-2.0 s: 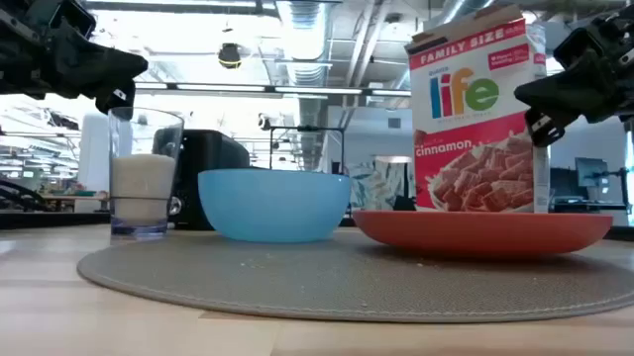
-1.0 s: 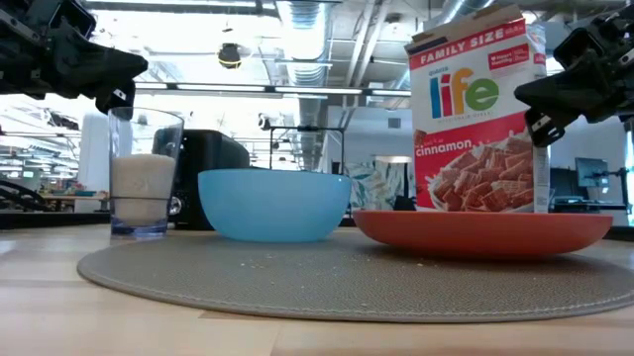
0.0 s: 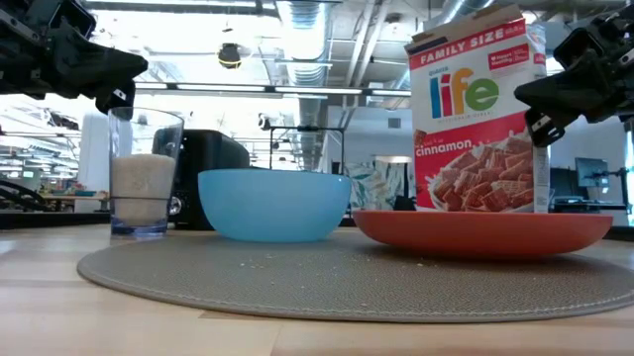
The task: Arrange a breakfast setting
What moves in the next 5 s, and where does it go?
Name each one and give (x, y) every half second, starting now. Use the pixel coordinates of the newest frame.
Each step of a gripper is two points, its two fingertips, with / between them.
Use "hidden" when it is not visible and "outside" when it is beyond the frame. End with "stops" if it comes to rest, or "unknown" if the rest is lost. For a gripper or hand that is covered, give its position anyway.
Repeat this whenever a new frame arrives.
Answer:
robot's left gripper: (143, 67)/(143, 66) (145, 64)/(145, 64) (154, 35)/(153, 34) (156, 32)/(155, 31) (165, 24)/(164, 23) (198, 17)/(198, 16) outside outside (417, 2)/outside (442, 8)/(459, 1) (434, 31)/(446, 31)

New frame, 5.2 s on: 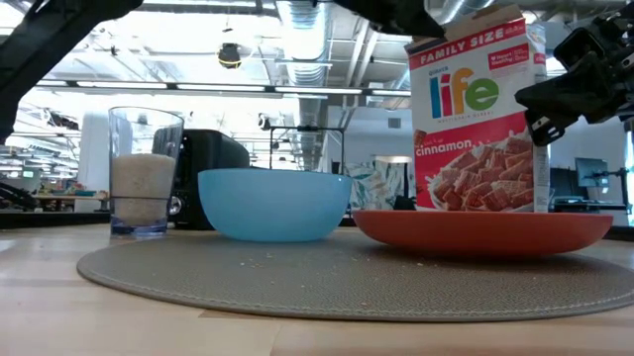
Life cinnamon cereal box: (478, 129) (480, 130) (481, 130) (490, 129) (510, 129) (514, 131) (517, 133) (488, 128) (439, 122) (427, 121) (420, 119)
robot's left gripper: (432, 34)/(443, 35) (431, 49)/(440, 51) (435, 60)/(444, 65) (439, 61)/(445, 64) (440, 64)/(446, 67) (445, 72)/(450, 75) (451, 84)/(452, 86) (443, 71)/(443, 71) (406, 42)/(406, 42) (404, 44)/(404, 44) (384, 41)/(384, 41)
robot's right gripper: (521, 99)/(519, 101) (521, 99)/(518, 101) (521, 100)/(518, 102) (521, 100)/(518, 102) (521, 99)/(518, 101) (520, 97)/(518, 99) (521, 96)/(518, 99) (521, 91)/(518, 94) (522, 67)/(519, 70) (507, 80)/(497, 94) (497, 68)/(493, 82)

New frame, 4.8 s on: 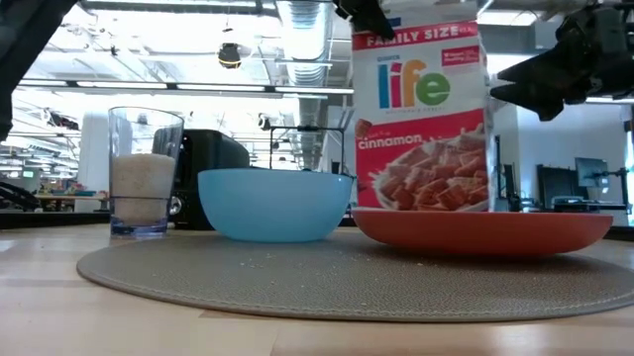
Life cinnamon cereal box: (422, 120) (417, 118) (416, 118) (418, 118) (420, 118) (421, 91) (423, 57) (419, 35) (417, 26) (416, 17) (406, 16)
robot's left gripper: (392, 39)/(392, 39) (385, 40)/(385, 40) (387, 39)/(387, 39) (390, 37)/(390, 37) (387, 38)/(388, 38) outside (322, 31)/(330, 22) (332, 27)/(342, 12) (338, 44)/(355, 19) (337, 48)/(359, 23) (353, 28)/outside
robot's right gripper: (500, 74)/(492, 91) (491, 83)/(496, 91) (470, 104)/(474, 111) (456, 123)/(458, 128) (455, 125)/(455, 125) (455, 110)/(455, 110) (461, 57)/(461, 58) (470, 26)/(469, 27) (469, 24)/(469, 25) (471, 14)/(470, 15) (462, 15)/(461, 16)

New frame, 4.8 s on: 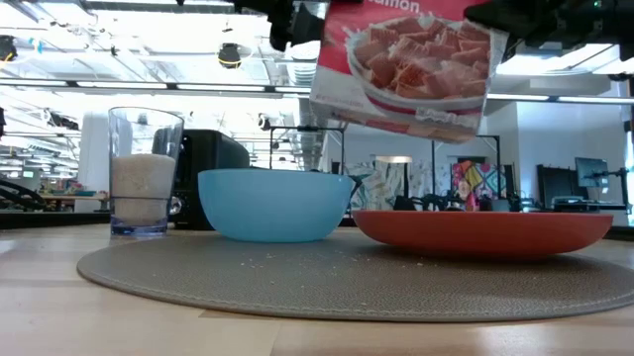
Life cinnamon cereal box: (416, 10) (390, 25) (372, 5) (374, 9) (373, 15) (322, 4) (325, 5) stops
robot's left gripper: (347, 32)/outside (355, 29)/outside (355, 29)/outside (361, 14)/(363, 8) (357, 3)/(357, 3) outside outside outside outside outside outside
robot's right gripper: (471, 11)/(471, 12) (446, 17)/(446, 18) (427, 5)/(426, 6) (426, 3)/(425, 5) outside (468, 11)/(454, 31) (427, 27)/(418, 45) (424, 20)/(415, 44) (409, 31)/(400, 51) outside/(394, 13) outside

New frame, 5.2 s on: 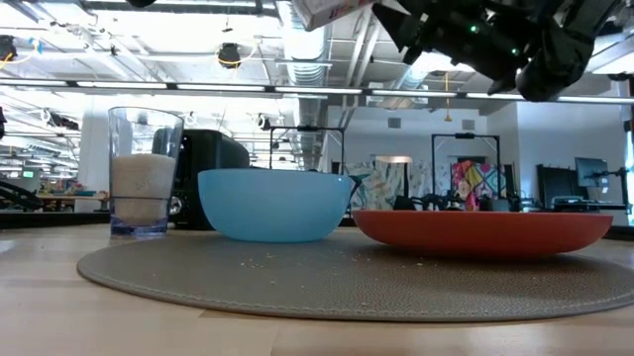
Life cinnamon cereal box: (329, 5) (327, 4) (329, 4) (332, 4) (347, 5) (386, 6) (406, 8) (417, 11) (411, 18) (417, 30) (425, 43)
robot's left gripper: outside outside outside outside outside outside outside (262, 12)/outside (250, 8)/outside (246, 6)/outside (243, 6)/outside
robot's right gripper: outside/(383, 8) outside outside outside outside outside outside outside/(477, 3) (505, 18)/(490, 38) (523, 28)/(507, 49) (534, 42)/(518, 62)

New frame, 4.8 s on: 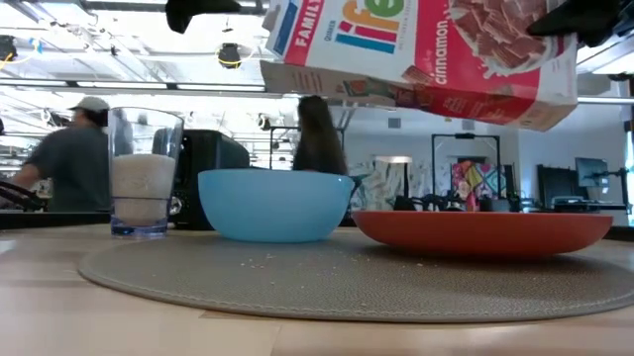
Life cinnamon cereal box: (424, 41) (427, 47) (435, 57) (437, 80) (434, 84) (420, 80) (410, 79) (403, 78) (404, 70) (407, 64) (403, 67)
robot's right gripper: (528, 31)/(513, 52) (536, 38)/(518, 58) (536, 35)/(519, 56) (536, 49)/(520, 68) (528, 38)/(513, 58) (517, 26)/(503, 46) (499, 15)/(486, 35) (492, 8)/(479, 28) (492, 7)/(480, 27) outside/(490, 20) (497, 1)/(483, 21)

